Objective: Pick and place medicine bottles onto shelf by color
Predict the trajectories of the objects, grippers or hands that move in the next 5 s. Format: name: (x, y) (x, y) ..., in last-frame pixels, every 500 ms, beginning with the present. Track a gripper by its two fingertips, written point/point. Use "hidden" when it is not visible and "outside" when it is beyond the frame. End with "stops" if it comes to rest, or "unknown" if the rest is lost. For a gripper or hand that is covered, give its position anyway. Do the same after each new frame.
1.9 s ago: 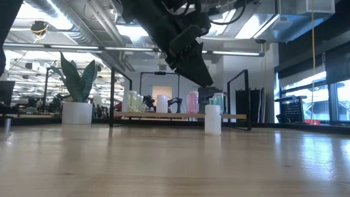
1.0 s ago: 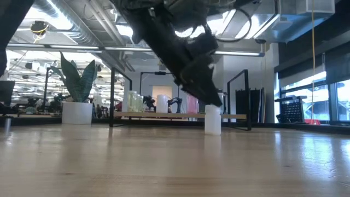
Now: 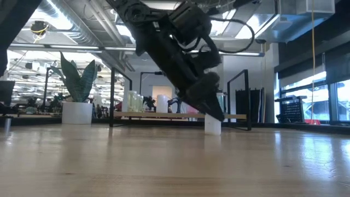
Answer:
white medicine bottle: (213, 120) (212, 117) (212, 114) (187, 72) (160, 61) (155, 74) (160, 80) (160, 85) (160, 86) (158, 90) (157, 94)
left gripper: (212, 119)/(223, 120) (211, 115)/(221, 115) (209, 111)/(219, 111) (179, 69)/(194, 68) (153, 62)/(167, 60) (150, 77)/(164, 74) (154, 82)/(167, 79) (154, 86)/(167, 84) (154, 88)/(166, 85) (152, 91)/(165, 89) (151, 94)/(164, 94)

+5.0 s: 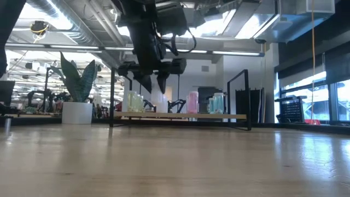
white medicine bottle: (157, 94) (157, 95) (158, 97) (159, 99) (159, 100) stops
left gripper: (151, 94)/(164, 94) (151, 95)/(164, 95) (152, 97)/(165, 97) (153, 99)/(166, 99) (153, 100)/(165, 100) (153, 100)/(165, 100) (152, 100)/(166, 100) (152, 100)/(168, 100) (146, 74)/(161, 73) (139, 41)/(153, 39) (133, 15)/(147, 13)

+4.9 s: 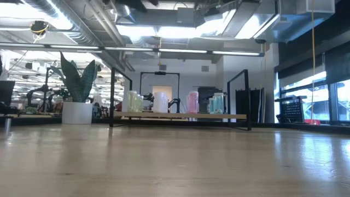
left gripper: (133, 15)/(147, 13) outside outside outside outside outside (76, 4)/(76, 4) (83, 23)/(83, 22) (85, 37)/(85, 36) (86, 40)/(86, 39) (86, 40)/(86, 39)
right gripper: outside outside outside outside outside outside outside (290, 8)/(290, 10) (280, 36)/(280, 37) (278, 45)/(278, 47) (278, 45)/(278, 47)

